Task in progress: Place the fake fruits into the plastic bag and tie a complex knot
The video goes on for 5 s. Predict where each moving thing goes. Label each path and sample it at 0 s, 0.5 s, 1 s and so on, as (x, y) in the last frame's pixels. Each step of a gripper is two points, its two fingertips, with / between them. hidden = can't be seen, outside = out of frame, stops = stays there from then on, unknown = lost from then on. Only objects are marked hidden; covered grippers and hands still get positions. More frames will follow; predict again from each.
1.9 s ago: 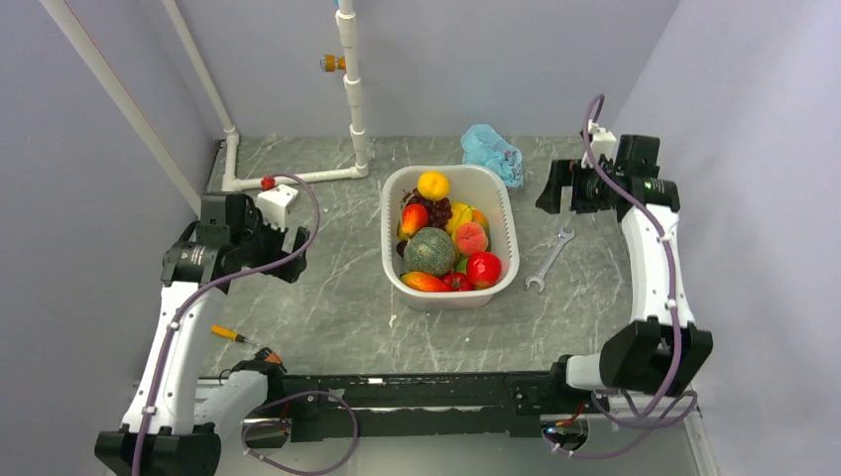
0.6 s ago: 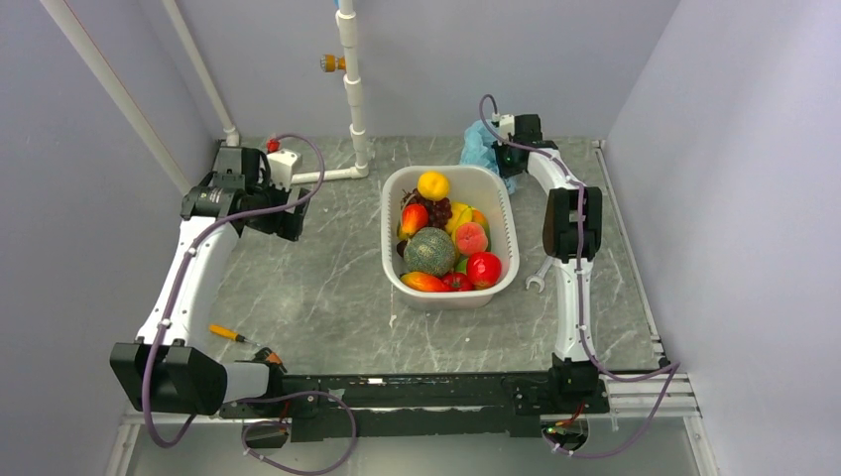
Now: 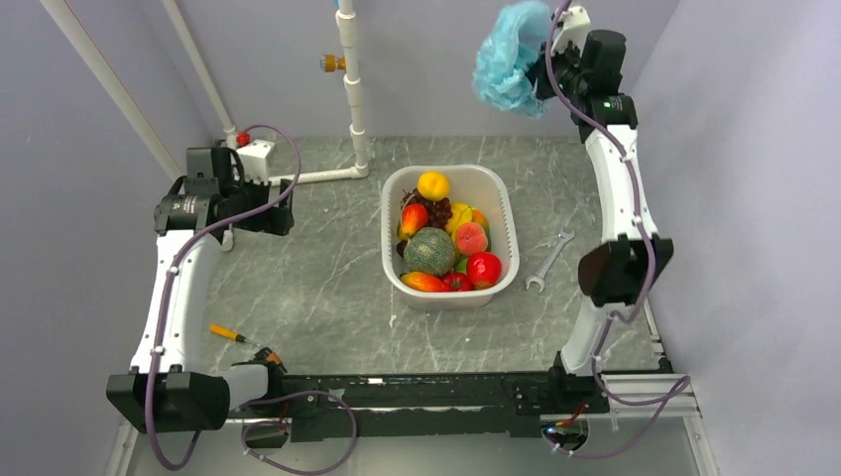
light blue plastic bag: (513, 60) (346, 212) (373, 243) (410, 263) (413, 244) (401, 241) (394, 254) (405, 259) (405, 253) (395, 264) (374, 285)
white basket of fake fruit: (449, 237) (449, 237) (471, 223) (499, 206) (523, 191) stops
red-orange fake pear: (413, 220) (413, 220) (432, 210) (459, 198) (486, 187) (486, 187) (486, 187) (486, 187) hidden hidden (486, 187)
round yellow fake fruit: (434, 185) hidden hidden (465, 164) (482, 154) stops
dark red fake grapes: (428, 210) (428, 210) (444, 200) (465, 187) (484, 178) stops
robot's left gripper: (252, 213)/(292, 222) (217, 201)/(253, 188) (209, 198)/(242, 182) (249, 218)/(283, 216) (309, 239)/(332, 263) (382, 238)/(396, 276) (320, 253)/(320, 253) (333, 252)/(333, 252) (332, 268)/(332, 268) (307, 224)/(326, 270) (365, 233)/(375, 263)
robot's right gripper: (525, 74)/(525, 74) (362, 203)/(363, 202) (349, 274)/(349, 274) (439, 250)/(439, 249) (421, 241)/(421, 241) (407, 251)/(407, 251) (441, 260)/(441, 259) (426, 252)/(444, 225) (403, 233)/(403, 233) (413, 225)/(413, 225) (385, 248)/(385, 248)

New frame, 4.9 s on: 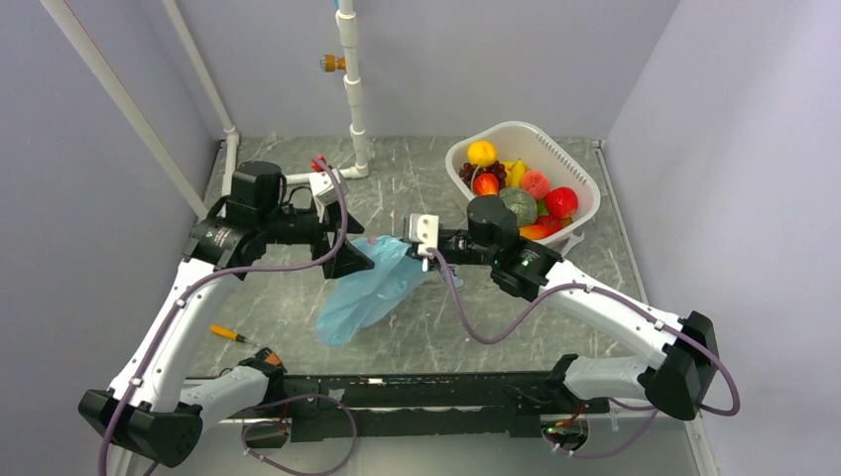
light blue plastic bag: (374, 287) (370, 273) (364, 265) (371, 281) (383, 276) (389, 266) (363, 238) (356, 232) (353, 233) (345, 244) (342, 247)
robot's left gripper: (363, 229)/(374, 262) (343, 239)/(343, 239) (337, 224)/(337, 224) (361, 247)/(361, 247) (306, 207)/(330, 244) (350, 246)/(362, 270) (317, 236)/(317, 236) (322, 222)/(322, 222) (329, 218)/(329, 218) (296, 224)/(296, 224) (314, 229)/(314, 229)
robot's right gripper: (387, 247)/(387, 247) (412, 255)/(412, 249) (414, 252)/(422, 204) (372, 267)/(374, 249) (400, 266)/(400, 266) (396, 279)/(396, 279) (437, 267)/(437, 261) (393, 245)/(398, 190) (349, 252)/(350, 242) (409, 239)/(412, 222) (329, 278)/(331, 230)

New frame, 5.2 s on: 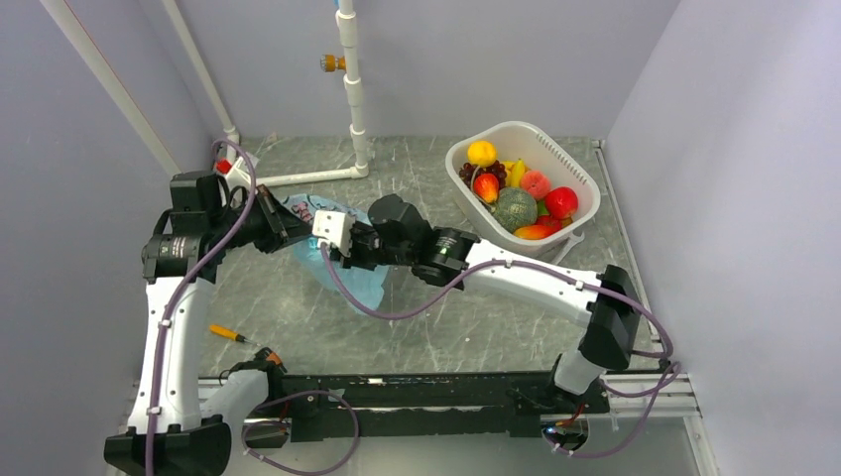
light blue plastic bag: (340, 249) (382, 200) (370, 222) (390, 235) (371, 254) (364, 248) (365, 249) (365, 249) (365, 251) (371, 264) (370, 270)
robot's left gripper: (317, 229)/(317, 229) (259, 224)/(278, 223) (318, 238)/(325, 237) (270, 209)/(270, 209) (271, 202)/(272, 202) (247, 220)/(280, 241) (303, 238)/(315, 276) (313, 241)/(317, 261) (310, 259)/(310, 259) (264, 275)/(275, 295) (295, 188)/(315, 216)
robot's right gripper: (334, 250)/(335, 243) (393, 193)/(393, 193) (389, 205)/(389, 205) (442, 211)/(442, 211) (405, 227)/(421, 226) (442, 241)/(464, 229) (411, 295)/(432, 283) (402, 322)/(425, 309) (416, 303)/(416, 303) (447, 281)/(447, 281) (441, 258)/(441, 258)

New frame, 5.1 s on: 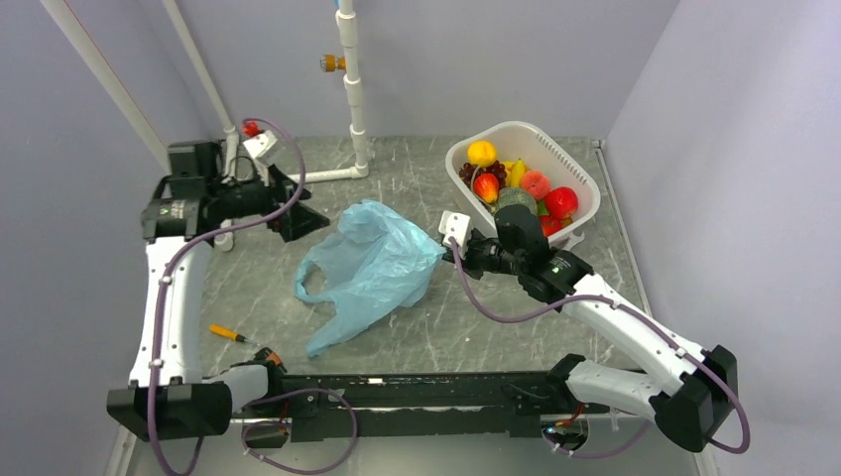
light blue plastic bag: (369, 271) (367, 272) (372, 264) (365, 261) (359, 258) (374, 248) (390, 239) (394, 237) (396, 241) (394, 251) (392, 256)
robot's left gripper: (310, 194)/(328, 219) (337, 217)/(337, 217) (325, 216)/(325, 216) (290, 212)/(319, 231) (358, 293)/(369, 329) (354, 306)/(354, 306) (323, 275)/(323, 275) (371, 267)/(385, 307) (332, 263)/(332, 263) (346, 257)/(346, 257) (346, 251)/(346, 251)
robot's right gripper: (440, 255)/(440, 255) (446, 249)/(446, 249) (445, 213)/(449, 201) (419, 245)/(436, 219) (392, 284)/(417, 271) (424, 286)/(424, 286) (443, 278)/(443, 278) (433, 275)/(433, 275) (449, 272)/(449, 272) (451, 246)/(459, 224) (450, 214)/(467, 183)

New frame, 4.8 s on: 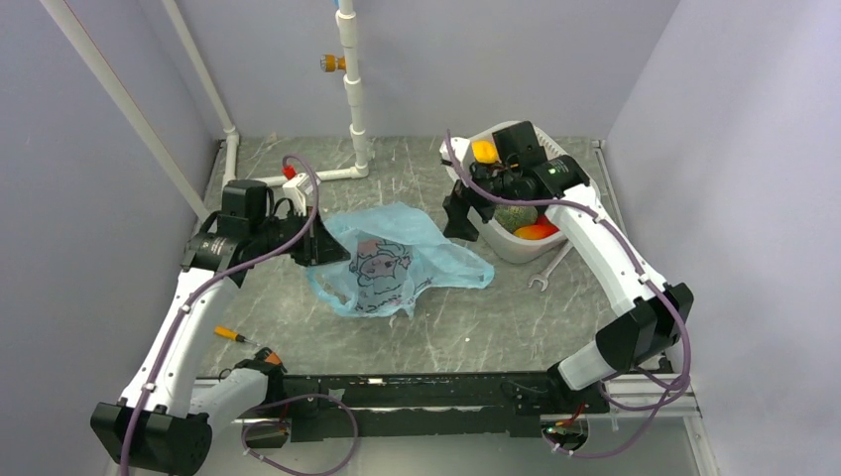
red-orange fake pear: hidden (486, 187) (486, 187) (487, 189) (491, 184) (444, 212) hidden (390, 260) (400, 247) stops
robot's left gripper: (350, 254)/(350, 254) (343, 235)/(343, 235) (340, 233)/(340, 233) (339, 231)/(339, 231) (339, 231)/(339, 231) (343, 227)/(343, 227) stops
robot's right gripper: (445, 233)/(458, 201) (510, 185)/(538, 166) (511, 186)/(539, 177) (474, 192)/(498, 186) (480, 186)/(497, 183) (441, 217)/(451, 195) (388, 266)/(391, 241) (392, 283)/(393, 246) (418, 199)/(439, 157) (501, 163)/(532, 154) (477, 148)/(505, 145)

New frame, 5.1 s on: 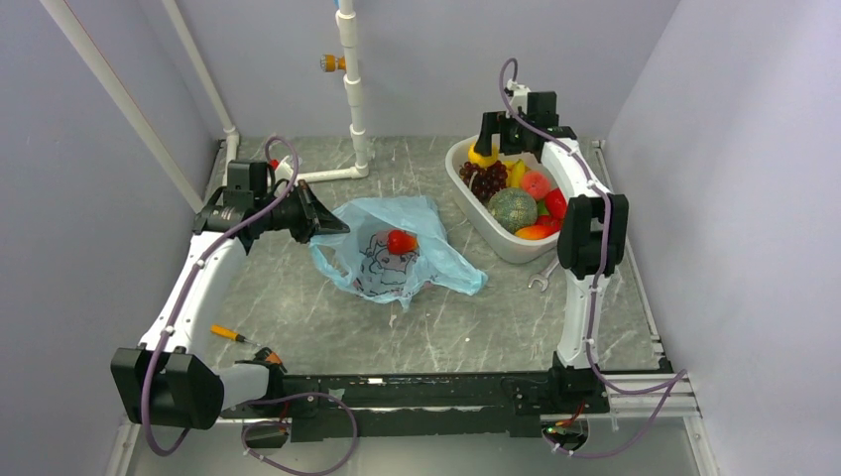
round yellow fake fruit: (482, 154) (475, 164) (423, 224) (393, 254) (399, 265) stops
dark red fake grapes: (484, 178) (484, 178) (484, 178) (484, 178) (484, 178) (484, 178) (484, 178) (484, 178) (482, 178) (494, 155) (486, 147)
robot's right gripper: (474, 150)/(502, 147) (474, 159)/(495, 155) (422, 210)/(435, 181) (382, 283)/(389, 255) (378, 280)/(387, 241) (455, 165)/(484, 139) (487, 180)/(508, 170) (474, 177)/(492, 164) (464, 182)/(473, 174) (483, 152)/(483, 151) (494, 120)/(495, 120)

